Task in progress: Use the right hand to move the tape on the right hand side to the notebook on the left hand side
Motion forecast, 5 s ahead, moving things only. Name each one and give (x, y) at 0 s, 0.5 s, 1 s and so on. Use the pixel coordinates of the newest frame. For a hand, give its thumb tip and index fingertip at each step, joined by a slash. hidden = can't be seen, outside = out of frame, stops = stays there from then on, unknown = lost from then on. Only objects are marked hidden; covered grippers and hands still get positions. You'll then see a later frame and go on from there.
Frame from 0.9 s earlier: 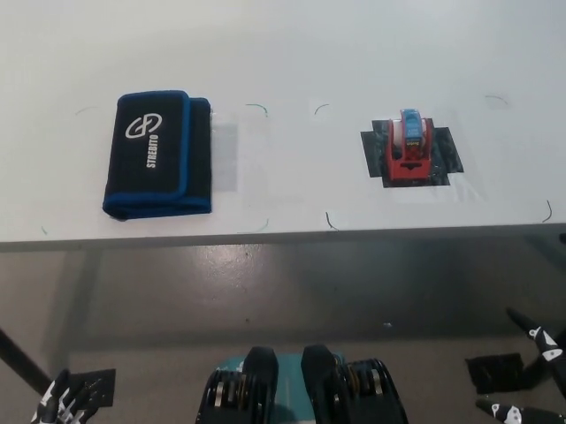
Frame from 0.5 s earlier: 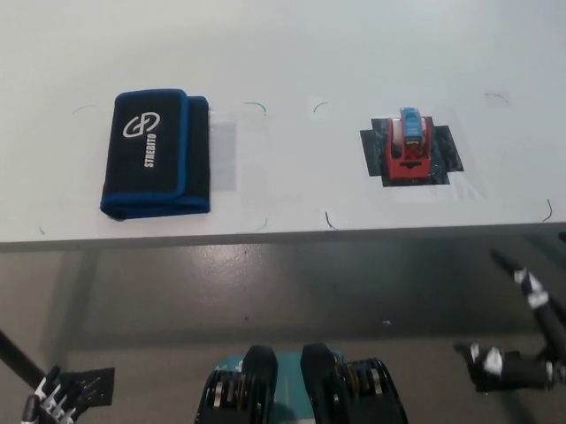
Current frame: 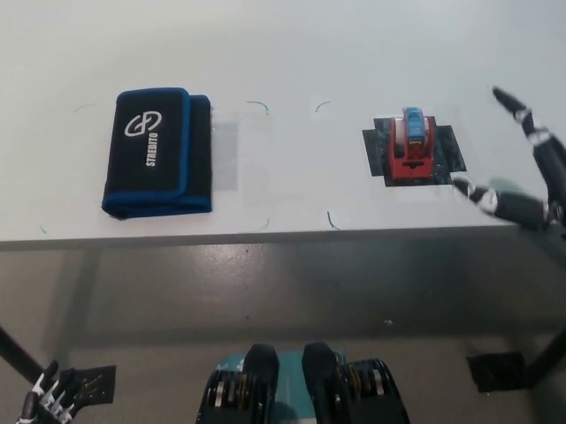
red tape dispenser: (409, 148) (409, 148) (409, 148) (406, 144) (382, 142) (289, 130) (225, 128) (232, 136) (233, 154) (235, 160) (241, 161)
left robot hand: (32, 393)/(55, 360) (43, 387)/(63, 355) (45, 382)/(64, 350) (46, 379)/(66, 346) (45, 379)/(64, 346) (50, 375)/(71, 342) (57, 372)/(78, 339) (56, 371)/(77, 338) (52, 366)/(76, 333) (47, 359)/(76, 325) (44, 357)/(77, 323)
right robot hand: (453, 180)/(493, 88) (448, 140)/(465, 60) (442, 143)/(453, 76) (406, 169)/(424, 108) (373, 172)/(397, 119) (279, 157)/(297, 103) (214, 155)/(226, 98) (219, 163)/(232, 107) (219, 189)/(239, 130) (228, 199)/(248, 140) (260, 207)/(276, 145)

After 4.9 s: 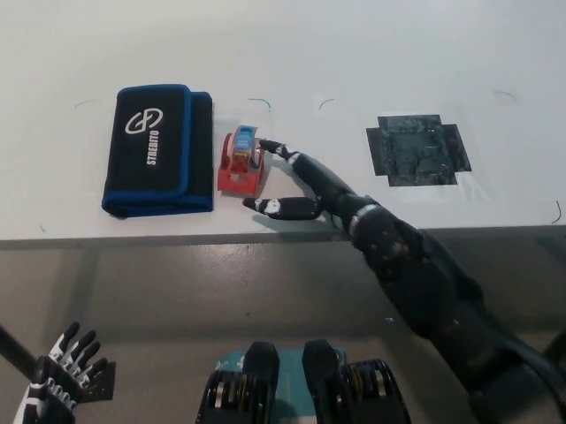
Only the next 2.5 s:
left robot hand: (43, 357)/(77, 322) (46, 357)/(77, 323) (46, 361)/(76, 329) (46, 370)/(75, 338) (45, 376)/(74, 344) (44, 381)/(73, 349)
right robot hand: (243, 202)/(259, 142) (329, 226)/(345, 155) (412, 314)/(439, 226) (467, 387)/(502, 290) (457, 391)/(489, 295) (460, 396)/(490, 300)

